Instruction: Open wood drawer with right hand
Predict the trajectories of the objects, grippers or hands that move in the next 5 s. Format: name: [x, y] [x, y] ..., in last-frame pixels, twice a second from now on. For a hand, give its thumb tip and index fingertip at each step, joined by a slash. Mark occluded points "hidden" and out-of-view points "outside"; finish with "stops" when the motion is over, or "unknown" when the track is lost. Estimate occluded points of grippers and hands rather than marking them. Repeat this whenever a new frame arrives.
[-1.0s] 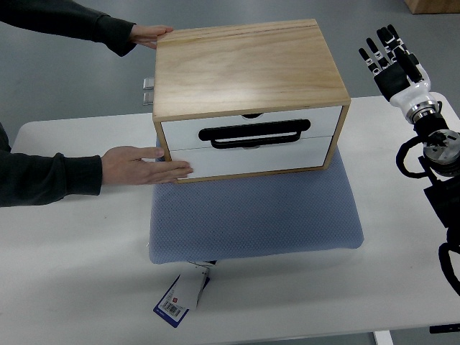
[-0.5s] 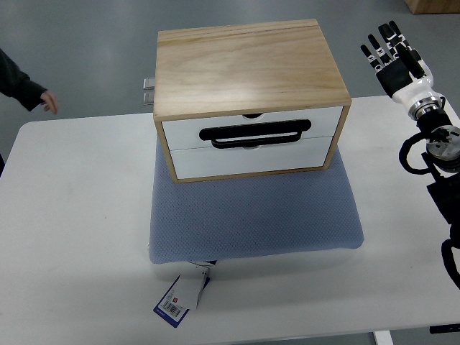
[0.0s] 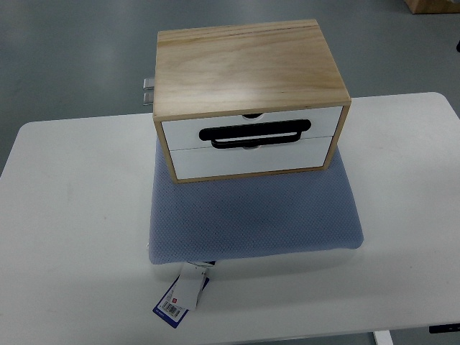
white-fronted wooden drawer with black handle: [252, 125] [252, 125] [252, 125] [252, 125] [253, 127] [255, 133] [259, 144] [262, 155] stops
right robot hand: outside [260, 42]/[234, 0] [257, 102]/[230, 59] [253, 162]/[226, 117] [265, 181]/[238, 138] [281, 194]/[249, 153] [298, 213]/[256, 174] [315, 231]/[262, 195] [301, 139]/[256, 91] [326, 60]/[295, 13] [405, 29]/[393, 2]

